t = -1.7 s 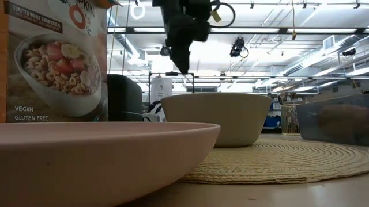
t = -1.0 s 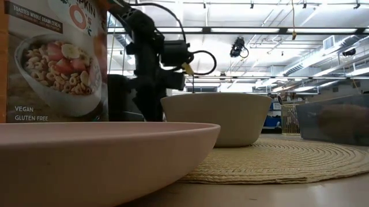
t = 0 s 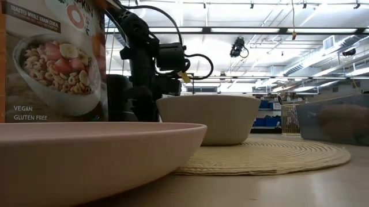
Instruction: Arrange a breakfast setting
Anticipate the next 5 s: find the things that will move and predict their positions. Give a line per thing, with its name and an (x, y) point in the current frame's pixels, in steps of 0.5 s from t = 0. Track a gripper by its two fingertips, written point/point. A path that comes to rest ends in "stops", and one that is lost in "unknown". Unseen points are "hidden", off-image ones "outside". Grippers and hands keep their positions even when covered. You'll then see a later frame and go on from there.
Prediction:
beige bowl: (208, 120) (202, 120) (201, 120) (201, 120) (200, 120) (199, 120) (192, 120) stops
round woven placemat: (231, 155) (221, 153) (219, 152) (219, 152) (218, 152) (217, 152) (207, 150) stops
robot's left gripper: (155, 137)/(152, 137) (148, 135)/(146, 135) (147, 135)/(145, 135) (147, 135)/(145, 135) (146, 136)/(144, 136) (142, 138)/(141, 138) (141, 130)/(141, 130) (180, 81)/(180, 81) (194, 90)/(193, 87) (191, 82)/(198, 75) (179, 113)/(189, 109)

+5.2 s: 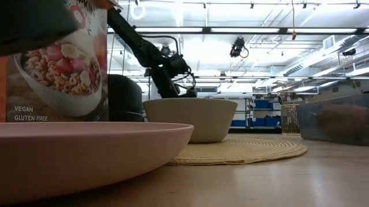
robot's left gripper: (177, 120)/(187, 117) (185, 113)/(195, 110) (179, 121)/(189, 117) (184, 125)/(193, 120) (185, 88)/(193, 83) (172, 29)/(178, 21) (159, 7)/outside stops
robot's right gripper: outside outside outside outside outside outside/(183, 4) (160, 10)/(163, 16) (156, 58)/(159, 61) (172, 100)/(172, 101) (180, 123)/(180, 123) (176, 127)/(176, 127)

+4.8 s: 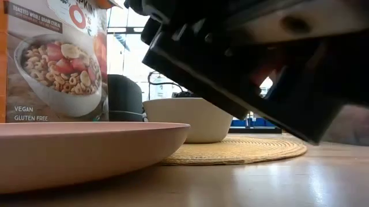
red and yellow apple: (343, 120) hidden hidden (343, 120) (343, 120) (343, 120) (343, 120) (343, 120) (347, 120) (347, 115) (289, 31)
robot's left gripper: (159, 6)/outside (163, 2)/outside outside (162, 2)/outside (157, 8)/outside outside outside outside outside outside outside
robot's right gripper: (177, 127)/(177, 127) (177, 127)/(177, 127) (190, 132)/(190, 132) (183, 117)/(183, 117) (203, 99)/(203, 99) (210, 27)/(210, 27) (271, 26)/(272, 27) (328, 77)/(347, 78) (330, 118)/(352, 118) (331, 130)/(352, 131) (281, 42)/(290, 56)

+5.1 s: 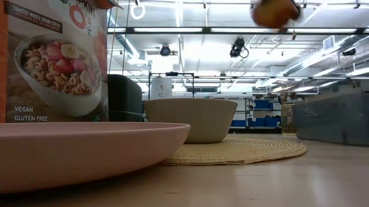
red and yellow apple: (275, 11) hidden hidden hidden hidden hidden (178, 58) (168, 83) (165, 95) hidden hidden
robot's left gripper: outside outside outside outside outside (203, 20)/(203, 20) (184, 38)/(184, 37) (175, 63)/(174, 63) (174, 79)/(173, 78) (178, 89)/(178, 89) (172, 101)/(171, 101)
robot's right gripper: (262, 10)/(267, 31) outside outside outside outside outside outside outside outside stops

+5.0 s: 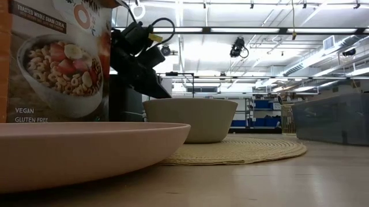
red and yellow apple: hidden hidden (151, 120) (136, 121) stops
cereal box: (55, 64) (55, 65) (55, 65) (53, 65) (49, 65) (44, 64) stops
robot's left gripper: (172, 101)/(171, 101) (170, 101)/(170, 101) (170, 99)/(168, 99) (171, 86)/(169, 85) (154, 85)/(154, 82) (159, 53)/(159, 44) (143, 13)/outside outside outside outside outside
robot's right gripper: outside outside outside outside outside outside outside/(184, 9) (140, 53)/(149, 65) (132, 107)/(140, 111) (130, 120)/(137, 121) (129, 119)/(136, 121)

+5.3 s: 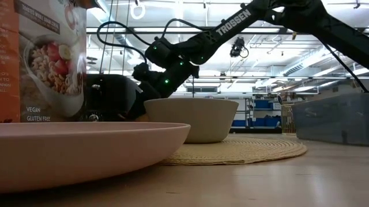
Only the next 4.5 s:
red and yellow apple: (138, 121) (139, 120) (149, 83) (151, 91) (156, 86) (158, 83) (158, 83) (157, 83) (149, 88) (149, 108)
robot's left gripper: outside outside outside (139, 11)/outside (139, 65)/(139, 58) (148, 73)/(147, 69) (151, 69)/(151, 67) (150, 69)/(150, 69) (149, 66)/(149, 66) (150, 91)/(150, 91)
robot's right gripper: (126, 117)/(132, 118) (128, 115)/(133, 116) (139, 70)/(143, 82) (146, 76)/(146, 90) (153, 75)/(149, 89) (156, 65)/(150, 80) (156, 66)/(149, 81) (154, 65)/(148, 81) (160, 62)/(152, 79) (168, 44)/(164, 58)

